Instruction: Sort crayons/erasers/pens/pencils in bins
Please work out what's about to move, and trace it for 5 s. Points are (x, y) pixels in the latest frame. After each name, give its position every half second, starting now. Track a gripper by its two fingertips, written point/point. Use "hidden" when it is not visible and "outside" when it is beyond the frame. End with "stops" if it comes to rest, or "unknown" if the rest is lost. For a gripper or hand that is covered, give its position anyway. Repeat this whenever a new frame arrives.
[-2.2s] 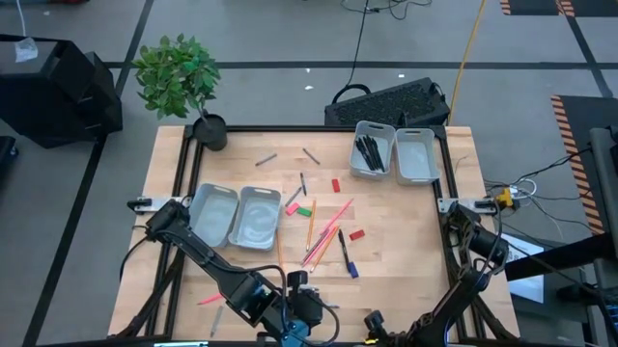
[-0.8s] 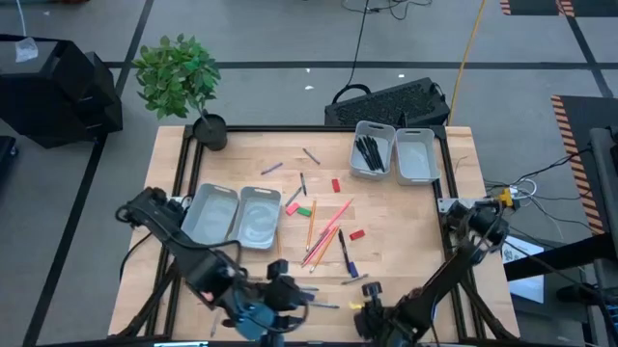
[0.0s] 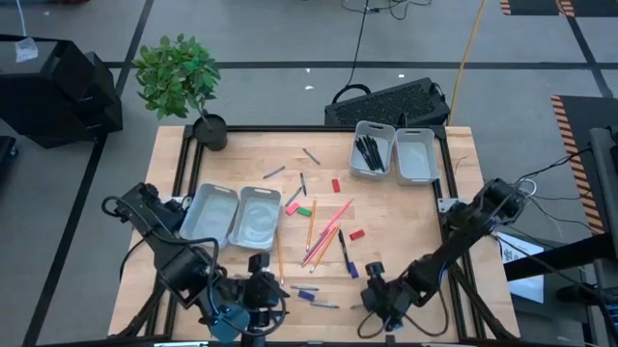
gray crayon: (363, 305) (367, 311) hidden hidden hidden hidden hidden hidden hidden (412, 155) (408, 159)
robot's left gripper: (290, 297)/(290, 313) (296, 286)/(296, 301) (305, 268)/(307, 282) (293, 250)/(296, 263) (279, 232)/(282, 244) (256, 212)/(260, 222) (257, 214)/(260, 225) (264, 209)/(267, 220) (278, 186)/(282, 196) (286, 174)/(290, 184) (286, 174)/(291, 183)
robot's right gripper: (367, 305)/(364, 296) (370, 311)/(366, 303) (375, 304)/(374, 302) (391, 295)/(391, 293) (389, 285)/(389, 284) (385, 279)/(386, 275) (384, 273)/(384, 272) (377, 233)/(377, 232) (410, 164)/(411, 164) (412, 152)/(413, 151) (412, 158)/(416, 157)

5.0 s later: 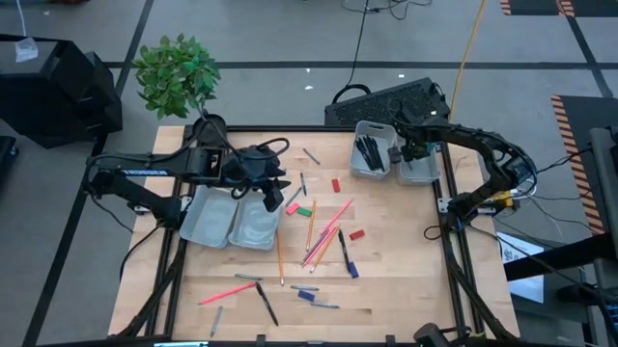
robot's left gripper: (286, 174)/(291, 183) (287, 182)/(291, 192) (283, 192)/(287, 202) (272, 230)/(273, 241) (268, 240)/(269, 251) stops
robot's right gripper: (412, 158)/(416, 157) (399, 155)/(404, 153) (356, 200)/(357, 198) (326, 281)/(326, 276) (320, 313)/(318, 304) (324, 312)/(324, 303) (326, 306)/(326, 298) (339, 303)/(338, 301) (358, 299)/(358, 298) (363, 290)/(363, 288) (364, 288)/(364, 287)

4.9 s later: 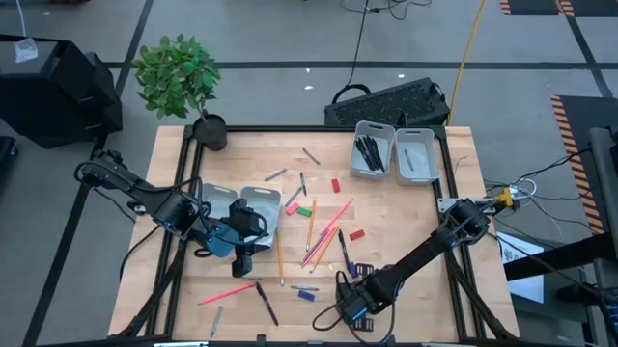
robot's left gripper: (269, 236)/(270, 248) (273, 225)/(275, 236) (278, 211)/(279, 222) (284, 185)/(287, 195) (289, 178)/(292, 188) (287, 182)/(290, 192) (287, 191)/(289, 201) (283, 219)/(282, 231) (275, 240)/(274, 252) (273, 242)/(271, 254) (266, 248)/(264, 260)
robot's right gripper: (364, 289)/(364, 287) (361, 284)/(361, 283) (368, 210)/(369, 209) (417, 163)/(418, 163) (411, 163)/(413, 162) (404, 161)/(409, 160) (362, 182)/(365, 178) (324, 269)/(325, 263) (308, 295)/(308, 288) (305, 288)/(305, 281) (313, 288)/(313, 282)

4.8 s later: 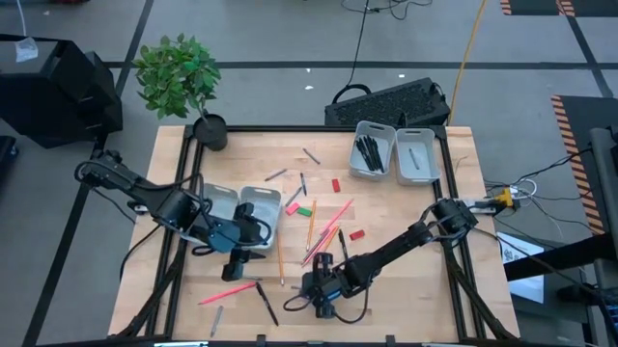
blue-gray crayon: (304, 287) (305, 289) hidden hidden hidden hidden hidden hidden hidden (412, 166) hidden
robot's left gripper: (267, 245)/(265, 257) (267, 246)/(265, 259) (269, 241)/(268, 254) (270, 239)/(269, 251) (270, 239)/(269, 251) (269, 240)/(269, 252) (255, 238)/(254, 251) (252, 225)/(251, 238) (262, 200)/(263, 212) (266, 166)/(269, 176) (272, 163)/(278, 170)
robot's right gripper: (310, 290)/(310, 284) (314, 287)/(314, 284) (333, 280)/(333, 279) (352, 284)/(352, 281) (355, 284)/(355, 281) (350, 287)/(351, 286) (338, 255)/(339, 253) (379, 170)/(380, 169) (417, 160)/(418, 160) (411, 167)/(415, 167) (390, 157)/(394, 155)

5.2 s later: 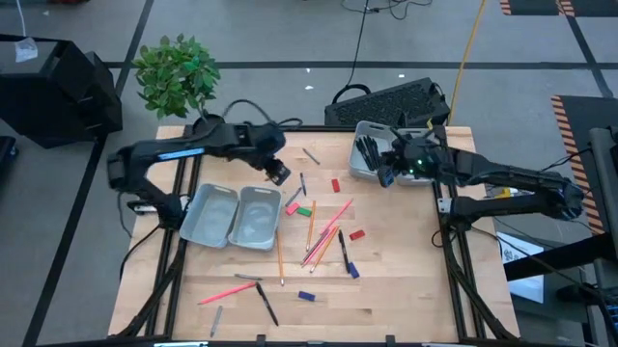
gray crayon: (275, 174) (275, 174) (275, 174) (275, 174) (276, 173) (278, 170) (298, 162) (316, 164) (331, 166) (338, 155) (356, 147)
robot's left gripper: (274, 163)/(280, 169) (276, 164)/(284, 170) (271, 167)/(279, 174) (270, 174)/(274, 179) (273, 177)/(273, 177) (275, 171)/(276, 171) (307, 160)/(308, 162) (333, 166)/(333, 169) (334, 165)/(335, 167) (332, 162)/(334, 168) (279, 134)/(285, 149)
robot's right gripper: (378, 157)/(381, 154) (365, 163)/(368, 159) (360, 167)/(363, 163) (358, 161)/(361, 157) (358, 154)/(360, 149) (356, 153)/(359, 148) (332, 168)/(335, 160) (330, 166)/(331, 156) (330, 165)/(331, 160) (330, 163)/(331, 162) (353, 135)/(353, 134)

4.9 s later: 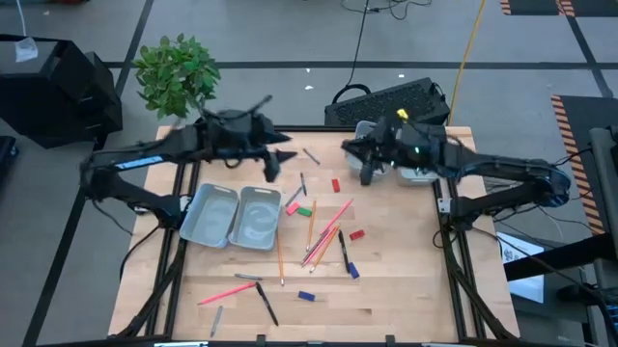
gray crayon: (343, 146) (407, 151) (414, 167) (413, 167) (411, 166) (410, 166) (410, 166) (410, 166) (410, 166) (410, 166) hidden
robot's left gripper: (291, 139)/(296, 154) (259, 125)/(267, 138) (257, 123)/(265, 136) (256, 126)/(265, 138) (257, 128)/(265, 140) (253, 131)/(261, 143) (250, 135)/(258, 147) (251, 132)/(260, 143) (258, 131)/(267, 142) (260, 129)/(270, 139) (262, 141)/(268, 154)
robot's right gripper: (342, 145)/(342, 143) (402, 137)/(403, 136) (413, 156)/(414, 156) (409, 162)/(414, 161) (389, 144)/(396, 141) (325, 140)/(331, 134) (299, 158)/(304, 153) (313, 167)/(319, 161) (317, 160)/(322, 156) (308, 151)/(315, 151) (295, 162)/(301, 162)

